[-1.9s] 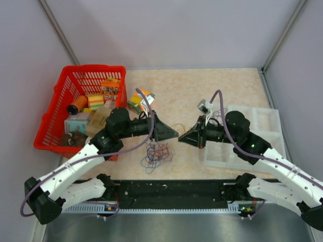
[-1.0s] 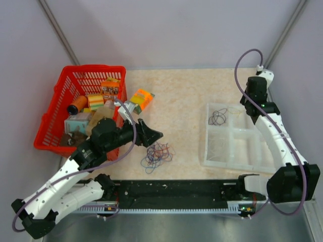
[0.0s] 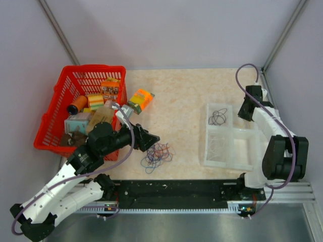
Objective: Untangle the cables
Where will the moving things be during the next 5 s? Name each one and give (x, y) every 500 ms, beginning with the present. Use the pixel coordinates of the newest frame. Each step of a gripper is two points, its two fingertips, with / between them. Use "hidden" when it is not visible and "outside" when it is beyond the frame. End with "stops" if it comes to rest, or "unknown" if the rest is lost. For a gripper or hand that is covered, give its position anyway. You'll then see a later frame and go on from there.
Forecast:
pink cable: (162, 153) (162, 153) (162, 153) (164, 150) (169, 144) (188, 124) (219, 115) (252, 112) (243, 112) (265, 114) (289, 128)
robot's left gripper: (148, 132)/(159, 137) (148, 135)/(160, 141) (152, 144)/(162, 147) (153, 149)/(162, 150) (156, 153)/(162, 153) (151, 153)/(158, 153) (146, 152)/(158, 152) (143, 147)/(157, 148) (151, 141)/(163, 143) (154, 140)/(166, 143) (155, 140)/(167, 143)
robot's right gripper: (243, 117)/(244, 118) (237, 116)/(247, 119) (194, 123)/(204, 121) (169, 153)/(173, 150) (176, 135)/(176, 135) (205, 106)/(205, 106) (254, 93)/(254, 92) (307, 84)/(307, 84) (263, 81)/(263, 81) (310, 82)/(310, 82) outside

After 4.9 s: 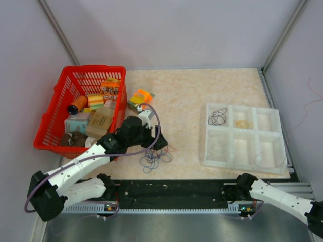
pink cable: (291, 130) (273, 121) (256, 118) (246, 125) (244, 137) (243, 149) (243, 153) stops
orange-red cable: (164, 150) (164, 150) (164, 150) (164, 150) (164, 150) (164, 150) (164, 150) (164, 150) (164, 151) (166, 151) (178, 120)
blue cable: (153, 160) (153, 160) (153, 160) (153, 160) (153, 160) (153, 160) (153, 160) (153, 160) (153, 161) (152, 161) (161, 159)
dark brown cable: (156, 152) (156, 152) (156, 152) (156, 152) (156, 152) (156, 152) (156, 152) (156, 152) (156, 152) (156, 152) (162, 148)
purple cable: (154, 152) (154, 152) (154, 152) (154, 152) (154, 152) (154, 152) (154, 152) (154, 152) (154, 152) (154, 153) (160, 150)
robot's left gripper: (155, 140)/(167, 143) (155, 140)/(167, 144) (155, 139)/(167, 143) (154, 138)/(165, 142) (158, 139)/(169, 142) (155, 139)/(167, 143) (153, 139)/(164, 143) (142, 138)/(153, 139) (147, 149)/(159, 149) (150, 156)/(159, 156) (152, 158)/(158, 159)
robot's right gripper: outside (273, 85)/(273, 85) (278, 77)/(278, 77) (267, 113)/(267, 113) (249, 136)/(249, 136) (249, 147)/(249, 147) (234, 132)/(251, 142) (177, 146)/(189, 144) (168, 155)/(175, 150) (170, 153)/(170, 153) (182, 124)/(183, 124)

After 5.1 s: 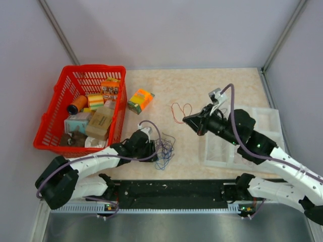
orange-red cable: (181, 112) (215, 96) hidden hidden hidden (266, 151) (266, 151) (266, 151) (266, 151) (266, 151) hidden
blue cable: (163, 158) (167, 158) (167, 158) (167, 158) (167, 158) (167, 158) (166, 157) (165, 153) (165, 153) (167, 158) (186, 128)
dark brown cable: (164, 147) (166, 146) (166, 146) (166, 146) (166, 146) (166, 146) (165, 145) (163, 137) (148, 136) (137, 131) (156, 147)
purple cable: (162, 149) (163, 147) (164, 147) (164, 147) (164, 147) (164, 147) (164, 146) (161, 135) (144, 120) (128, 101) (152, 119)
robot's left gripper: (152, 158)/(157, 158) (152, 154)/(157, 154) (151, 151)/(156, 151) (148, 150)/(154, 151) (149, 150)/(155, 151) (153, 151)/(162, 151) (160, 154)/(164, 154) (158, 128)/(158, 128) (112, 83)/(112, 83) (89, 65)/(89, 65) (140, 81)/(140, 81)
robot's right gripper: (183, 118)/(183, 118) (216, 102)/(217, 102) (270, 130)/(270, 130) (275, 141)/(275, 142) (237, 120)/(250, 128) (173, 155)/(181, 151) (177, 163)/(182, 162) (180, 160)/(180, 160) (185, 156)/(185, 156) (187, 155)/(187, 155) (189, 136)/(189, 136)

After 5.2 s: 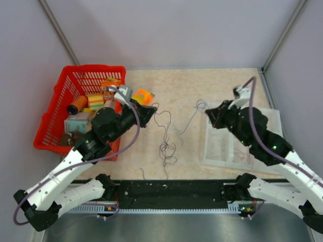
blue cable: (194, 114) (244, 97) (263, 120) stops
dark brown cable: (165, 155) (167, 156) (166, 156) (166, 156) (166, 156) (166, 156) (164, 157) (162, 157) (159, 142) (139, 143) (135, 148)
purple cable: (163, 128) (164, 138) (164, 141) (164, 141) (164, 141) (164, 141) (161, 136) (156, 127) (146, 111) (133, 103) (139, 100)
robot's left gripper: (155, 107)/(155, 107) (154, 128)/(154, 128) (153, 133)/(153, 133) (153, 134)/(153, 134) (154, 135)/(154, 135) (156, 134)/(156, 134) (152, 124)/(152, 124) (150, 109)/(150, 109) (126, 86)/(126, 86) (82, 58)/(82, 58) (136, 67)/(136, 67)
robot's right gripper: (207, 110)/(207, 110) (286, 73)/(286, 73) (283, 104)/(283, 104) (275, 122)/(275, 122) (266, 127)/(266, 127) (250, 110)/(264, 118) (172, 156)/(181, 147) (164, 158)/(172, 153) (170, 151)/(170, 151) (179, 150)/(180, 150) (157, 150)/(165, 138)

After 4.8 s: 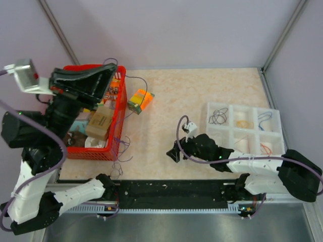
dark brown cable: (120, 155) (150, 141) (149, 138) (155, 135) (165, 149) (181, 132) (210, 105) (219, 110) (221, 119) (217, 122) (215, 119)
purple cable: (128, 104) (151, 96) (147, 97) (125, 97) (117, 103) (149, 122) (157, 149) (164, 149) (162, 150) stops
robot's left gripper: (116, 62)/(116, 62) (134, 70)/(134, 70) (135, 70)/(135, 70) (105, 65)/(105, 65) (82, 68)/(82, 68) (145, 102)/(145, 102) (148, 127)/(148, 127) (154, 132)/(154, 132) (156, 132)/(156, 132) (155, 133)/(155, 133) (153, 134)/(153, 134)
robot's right gripper: (167, 152)/(177, 145) (145, 146)/(154, 132) (145, 131)/(157, 123) (156, 125)/(156, 125) (175, 136)/(176, 136) (182, 114)/(182, 114) (220, 77)/(221, 77) (229, 91)/(229, 91) (236, 113)/(236, 113) (227, 118)/(227, 118) (226, 107)/(226, 107)

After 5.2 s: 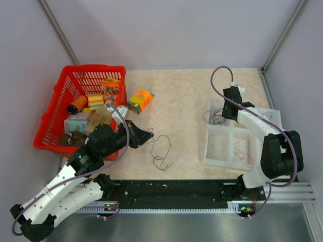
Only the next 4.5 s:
purple cable: (161, 151) (160, 151) (160, 152) (161, 151) (164, 152) (160, 156) (155, 159) (154, 160) (153, 163) (170, 157)
robot's left gripper: (153, 134)/(153, 134) (154, 134)/(154, 134) (154, 134)/(154, 134) (155, 135)/(155, 135) (160, 135)/(160, 135) (157, 155)/(161, 155) (140, 133)/(149, 136) (134, 133)/(143, 135) stops
robot's right gripper: (229, 116)/(229, 116) (219, 118)/(229, 119) (210, 117)/(216, 116) (216, 123)/(218, 123) (209, 110)/(221, 110) (177, 139)/(187, 136) (156, 147)/(167, 142) (148, 156)/(161, 150) (146, 160)/(155, 154) (176, 148)/(177, 148)

